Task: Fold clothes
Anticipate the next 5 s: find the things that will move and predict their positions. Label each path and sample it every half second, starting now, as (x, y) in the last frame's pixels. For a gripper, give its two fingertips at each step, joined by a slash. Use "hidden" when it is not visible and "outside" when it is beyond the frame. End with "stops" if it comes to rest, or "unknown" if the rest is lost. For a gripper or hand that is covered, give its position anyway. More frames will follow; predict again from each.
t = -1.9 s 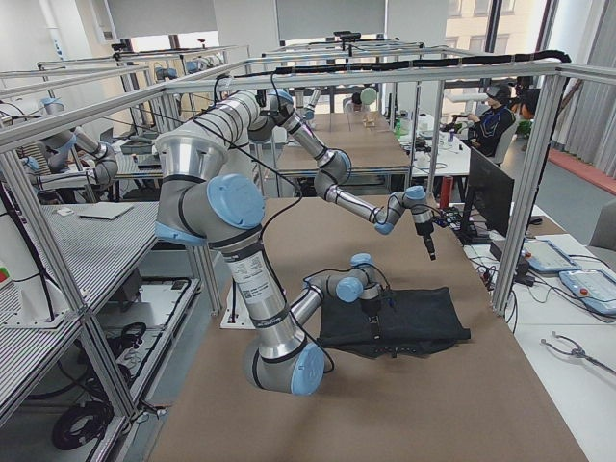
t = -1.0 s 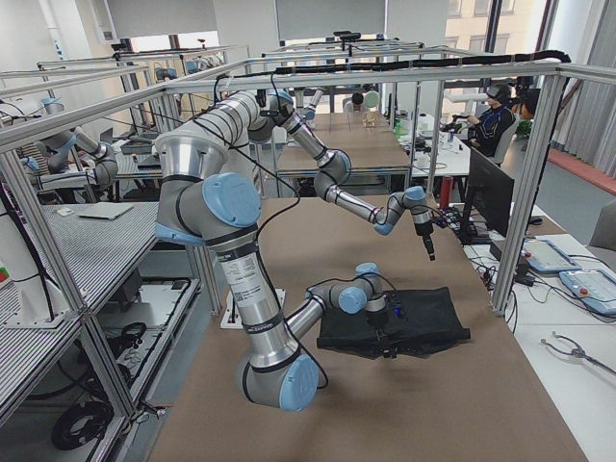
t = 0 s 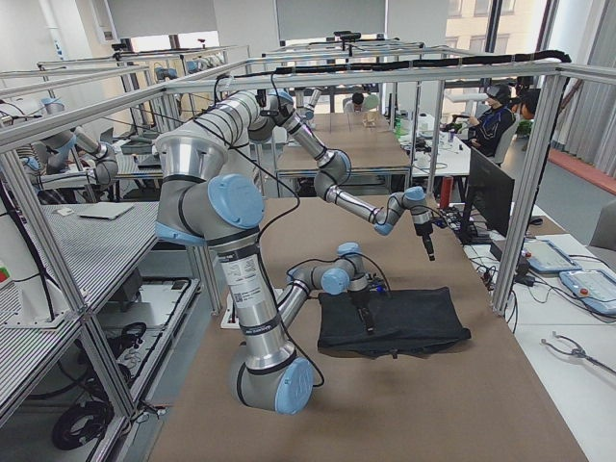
left gripper: (370, 333)/(372, 332) (353, 333)/(356, 331) (336, 332)/(339, 330) (332, 334)/(335, 332) (330, 337)/(333, 335) (331, 335)/(335, 333) (329, 336)/(332, 334) (322, 342)/(325, 340) (331, 344)/(334, 342) (353, 344)/(356, 342) (364, 347)/(368, 345)

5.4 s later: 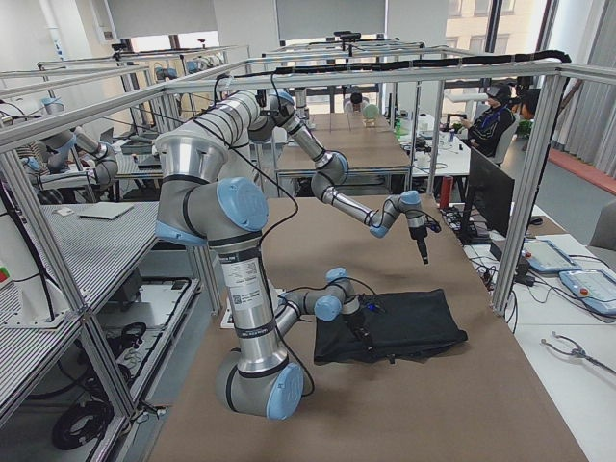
left gripper: (369, 351)/(372, 349) (380, 349)/(384, 347) (391, 347)/(395, 345) (402, 347)/(406, 345) (413, 349)/(417, 347) (423, 350)/(427, 348) (435, 361)/(439, 359) (447, 376)/(451, 374) (446, 371)/(450, 370) (442, 363)/(445, 361) (437, 355)/(441, 353)
right gripper: (423, 265)/(427, 264) (424, 265)/(428, 264) (424, 265)/(428, 264) (424, 265)/(428, 264) (424, 265)/(428, 264) (424, 266)/(427, 265) (423, 266)/(427, 265) (423, 266)/(427, 265) (409, 273)/(413, 272) (392, 282)/(395, 281) (374, 291)/(378, 290)

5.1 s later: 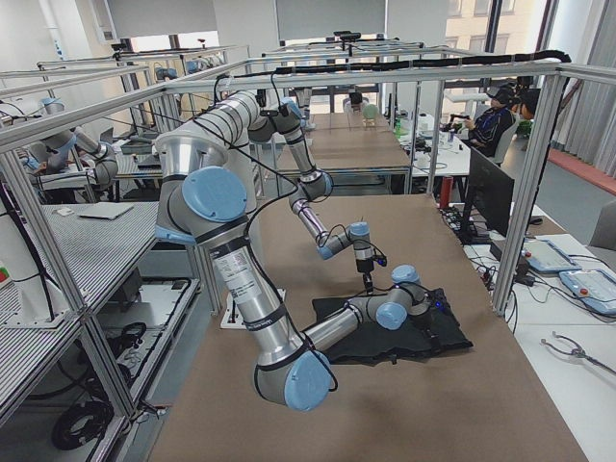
black T-shirt: (387, 327) (387, 327) (386, 322) (385, 317) stops
left gripper: (436, 352)/(440, 350) (436, 352)/(440, 350) (435, 354)/(439, 352) (426, 353)/(431, 350) (414, 347)/(419, 344) (401, 341)/(407, 338) (359, 331)/(367, 328) (328, 325)/(339, 321) (329, 326)/(340, 322) stops
right gripper: (369, 294)/(372, 293) (369, 292)/(372, 291) (369, 288)/(373, 287) (368, 281)/(373, 280) (367, 275)/(372, 273) (365, 269)/(372, 267) (344, 272)/(353, 271) (327, 276)/(338, 275) (320, 278)/(330, 276) (316, 280)/(326, 278) (315, 280)/(324, 278)

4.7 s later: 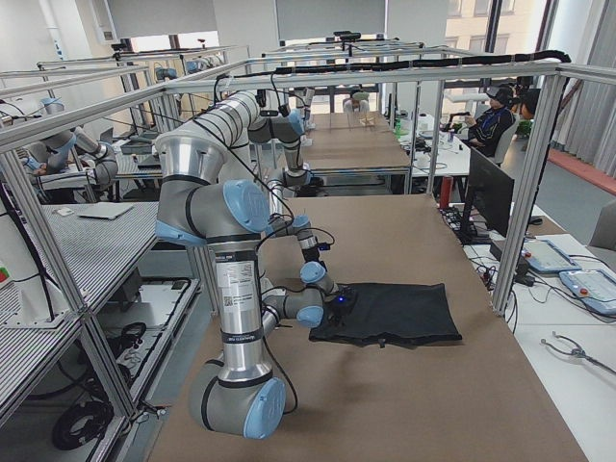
left gripper: (332, 328)/(344, 324) (332, 328)/(344, 325) (332, 334)/(344, 330) (333, 339)/(344, 336) (333, 344)/(345, 342) (333, 343)/(342, 342) (332, 342)/(339, 341) (332, 340)/(336, 339) (332, 335)/(336, 334) (333, 329)/(337, 328) (324, 319)/(328, 318)
right gripper: (315, 280)/(324, 278) (315, 280)/(324, 278) (316, 280)/(324, 278) (318, 280)/(324, 279) (319, 280)/(323, 279) (320, 280)/(323, 279) (320, 280)/(323, 279) (321, 280)/(323, 279) (321, 278)/(323, 277) (321, 276)/(323, 275) (320, 264)/(323, 263)

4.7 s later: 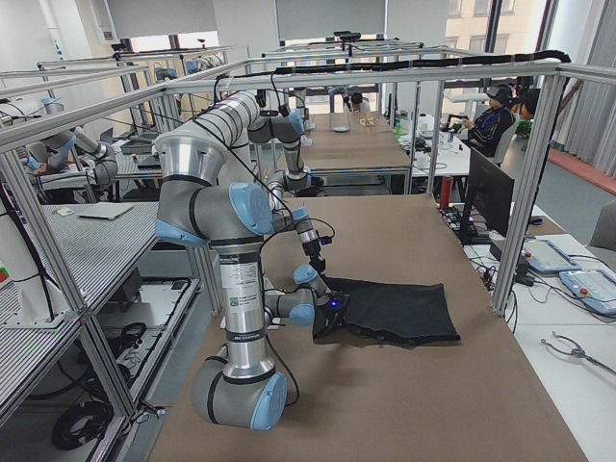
black T-shirt: (383, 311) (369, 310) (357, 310) (368, 313) (377, 316) (382, 319) (387, 321) stops
left gripper: (333, 327)/(337, 326) (319, 315)/(323, 314) (309, 305)/(313, 304) (334, 314)/(338, 314) (358, 323)/(362, 322) (372, 326)/(380, 323) (387, 328)/(397, 324) (367, 316)/(377, 312) (368, 321)/(378, 317) (380, 330)/(391, 327) (404, 339)/(415, 339)
right gripper: (321, 275)/(323, 274) (320, 258)/(323, 257) (322, 243)/(326, 242) (356, 249)/(360, 248) (387, 255)/(392, 254) (404, 261)/(413, 263) (421, 267)/(435, 270) (421, 267)/(435, 270) (418, 266)/(432, 268) stops

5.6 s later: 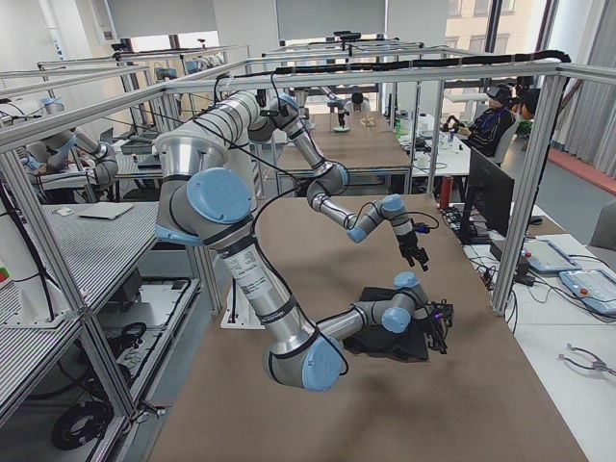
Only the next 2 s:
left gripper: (434, 351)/(445, 353) (451, 387)/(468, 391) (468, 424)/(492, 428) (479, 456)/(508, 460) (448, 460)/(478, 460)
right gripper: (412, 267)/(426, 270) (406, 243)/(419, 245) (400, 218)/(412, 220) (394, 195)/(405, 194) (386, 174)/(397, 170)

